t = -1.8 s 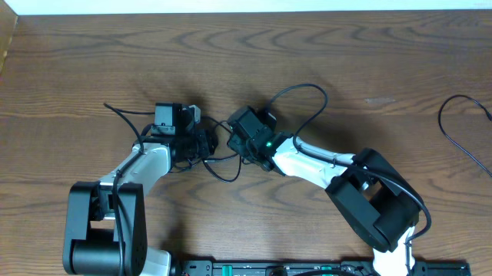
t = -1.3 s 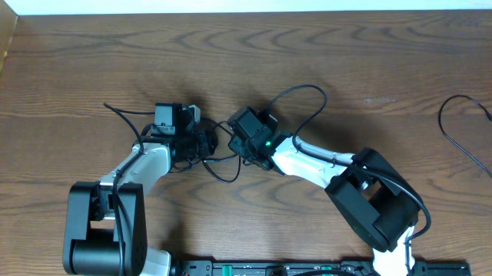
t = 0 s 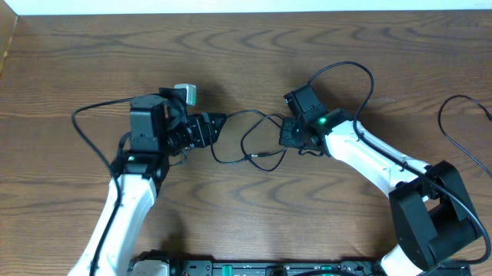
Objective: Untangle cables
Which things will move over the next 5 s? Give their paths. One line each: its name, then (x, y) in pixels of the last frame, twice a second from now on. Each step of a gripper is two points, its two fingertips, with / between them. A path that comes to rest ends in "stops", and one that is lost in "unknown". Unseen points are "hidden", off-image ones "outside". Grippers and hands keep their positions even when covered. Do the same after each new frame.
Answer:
black cable: (252, 141) (272, 110) (344, 73) (373, 72) (387, 81) (394, 91) (390, 97) (389, 97) (386, 96) (379, 94) (412, 90)
robot's left gripper: (206, 116)/(225, 117) (204, 124)/(223, 124) stops
robot's right gripper: (289, 137)/(289, 137) (303, 82)/(303, 82) (399, 9)/(399, 9) outside (459, 31)/(459, 31) (421, 90)/(421, 90) (412, 99)/(412, 99) (405, 103)/(426, 109) (413, 109)/(415, 110) (410, 104)/(410, 104) (490, 52)/(490, 52)

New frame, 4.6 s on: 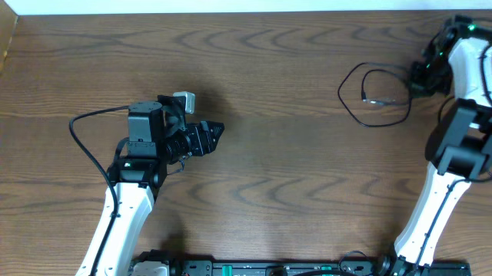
black cable: (377, 94) (421, 89) (464, 84) (464, 82) (462, 77) (460, 71) stops
black cable: (464, 129) (467, 133) (470, 138) stops
robot's right gripper: (413, 96)/(413, 96) outside outside outside outside outside (476, 35)/outside (432, 39)/(471, 45) (426, 60)/(463, 65) (425, 63)/(462, 68) (426, 67)/(463, 73)

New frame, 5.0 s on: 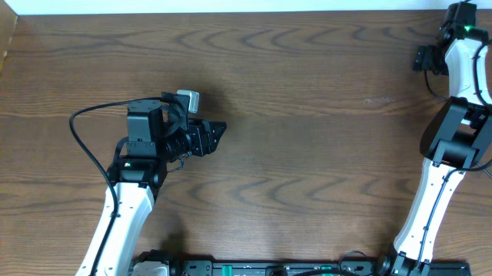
black cable: (460, 71) (476, 76) (486, 77) (485, 76) (484, 76) (484, 76) (484, 76) (484, 76) (484, 76) hidden (484, 76)
robot's left gripper: (205, 121)/(225, 125) (205, 120)/(225, 124) (205, 120)/(225, 124) (204, 119)/(227, 124) (207, 119)/(229, 125) (204, 118)/(228, 125) (197, 124)/(223, 131) (182, 122)/(215, 129) (173, 116)/(210, 122) (161, 116)/(201, 119) (145, 131)/(188, 133)
robot's right gripper: (426, 67)/(463, 73) (459, 79)/outside (480, 89)/outside (456, 65)/outside outside outside outside (460, 51)/outside (429, 61)/(473, 71) (398, 92)/(442, 100) (390, 131)/(435, 140)

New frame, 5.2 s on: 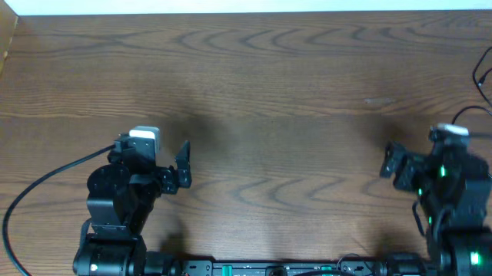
robot's left gripper: (145, 138)/(189, 144) (140, 148)/(184, 151) (136, 153)/(181, 156) (137, 155)/(181, 157) (137, 157)/(182, 160) (137, 157)/(182, 160) (135, 162)/(180, 165) (123, 195)/(171, 197) (128, 191)/(174, 192) (141, 168)/(183, 169) (146, 158)/(186, 159)
robot's right gripper: (390, 144)/(436, 153) (390, 158)/(436, 168) (375, 159)/(421, 164) (379, 158)/(424, 164) stops

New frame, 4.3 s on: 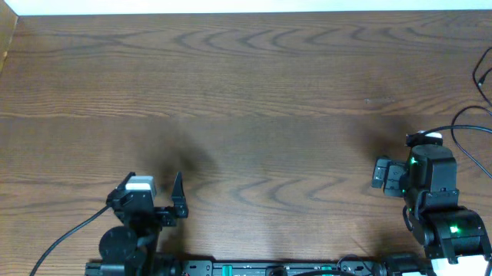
robot's left gripper: (136, 173)/(180, 174) (145, 162)/(186, 163) (143, 156)/(184, 157) stops
robot's right gripper: (381, 159)/(427, 166) (381, 160)/(427, 166) (381, 160)/(427, 166) (381, 160)/(427, 166) (381, 160)/(427, 166) (381, 160)/(426, 166) (385, 150)/(432, 157) (387, 151)/(432, 158) (386, 148)/(430, 155) (382, 148)/(425, 153) (376, 152)/(419, 155)

